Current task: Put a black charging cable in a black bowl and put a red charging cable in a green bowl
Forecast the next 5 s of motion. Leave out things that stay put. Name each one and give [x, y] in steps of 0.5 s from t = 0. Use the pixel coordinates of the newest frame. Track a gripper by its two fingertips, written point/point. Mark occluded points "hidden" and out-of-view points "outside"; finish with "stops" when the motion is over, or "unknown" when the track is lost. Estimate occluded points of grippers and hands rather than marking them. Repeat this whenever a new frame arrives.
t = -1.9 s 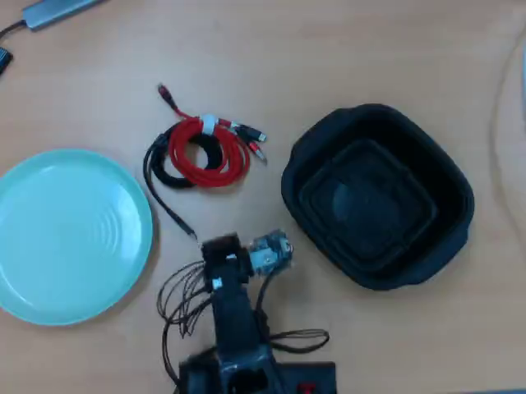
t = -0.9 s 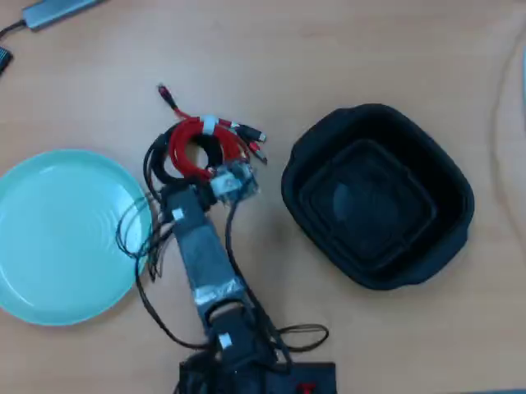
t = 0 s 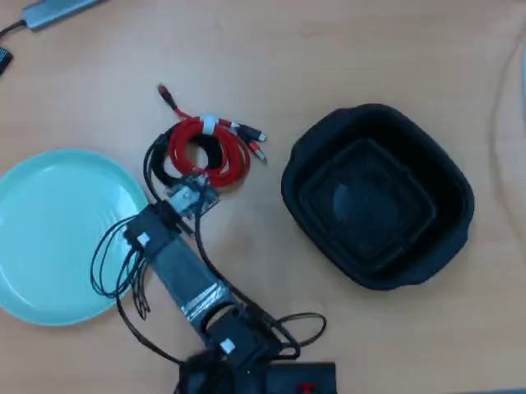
black charging cable: [187, 159] [187, 159] [187, 159] [187, 159] [187, 159] [187, 159] [189, 158] [191, 156] [188, 156] [181, 158] [159, 181]
red charging cable: [210, 148] [210, 148] [210, 148] [210, 148] [210, 148] [210, 148] [214, 147] [218, 146] [217, 145] [205, 145] [179, 158]
gripper: [157, 233]/[157, 233] [133, 219]/[133, 220] [142, 204]/[142, 204] [134, 160]/[133, 166] [152, 163]/[149, 174] [155, 158]/[149, 180] [158, 172]/[152, 192] [175, 171]/[167, 190] [170, 187]/[170, 187] [159, 189]/[159, 189] [138, 179]/[138, 179]

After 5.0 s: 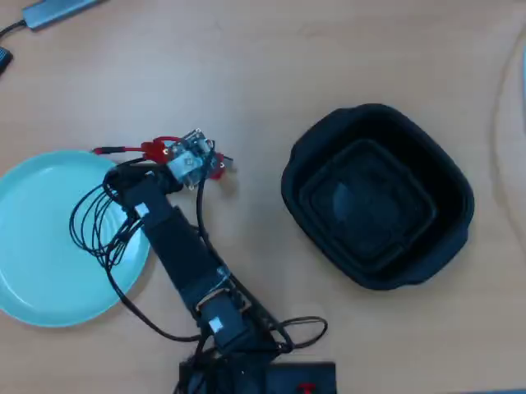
black charging cable: [159, 181] [160, 192] [161, 204] [163, 215] [176, 217] [210, 209] [244, 200] [282, 194] [318, 195] [355, 192] [365, 190]
red charging cable: [179, 158] [190, 159] [200, 159] [210, 159] stops
gripper: [138, 179]/[138, 179] [136, 178]/[136, 178] [137, 183]/[137, 183] [149, 203]/[149, 203] [163, 217]/[163, 217] [181, 207]/[181, 207] [246, 194]/[246, 194] [280, 182]/[280, 182] [324, 177]/[324, 177] [362, 192]/[362, 192] [361, 197]/[361, 197]

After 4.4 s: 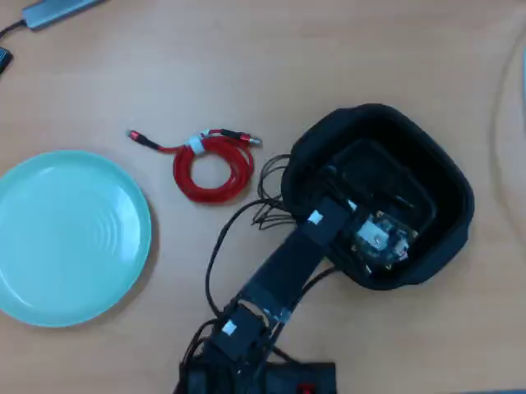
black charging cable: [353, 192] [363, 190] [371, 188] [368, 183] stops
red charging cable: [210, 163] [210, 163] [210, 163] [210, 163] [210, 163] [210, 163] [210, 163] [209, 165] [209, 170] [214, 173] [193, 175]
gripper: [356, 185]/[356, 185] [360, 197]/[360, 197] [374, 178]/[360, 197] [368, 140]/[346, 182] [276, 110]/[278, 160] [244, 140]/[247, 187] [217, 160]/[225, 197] [210, 188]/[218, 214] [217, 206]/[217, 209] [215, 191]/[215, 192] [190, 191]/[190, 192]

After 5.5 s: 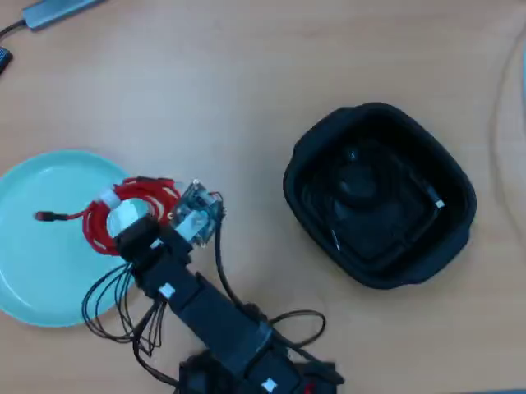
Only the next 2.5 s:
red charging cable: [127, 214] [96, 229] [91, 226] [85, 223] stops
gripper: [130, 230]/[130, 231] [93, 241]/[93, 241] [41, 205]/[68, 228] [156, 182]/[166, 211] [247, 191]/[246, 219] [264, 180]/[262, 209]

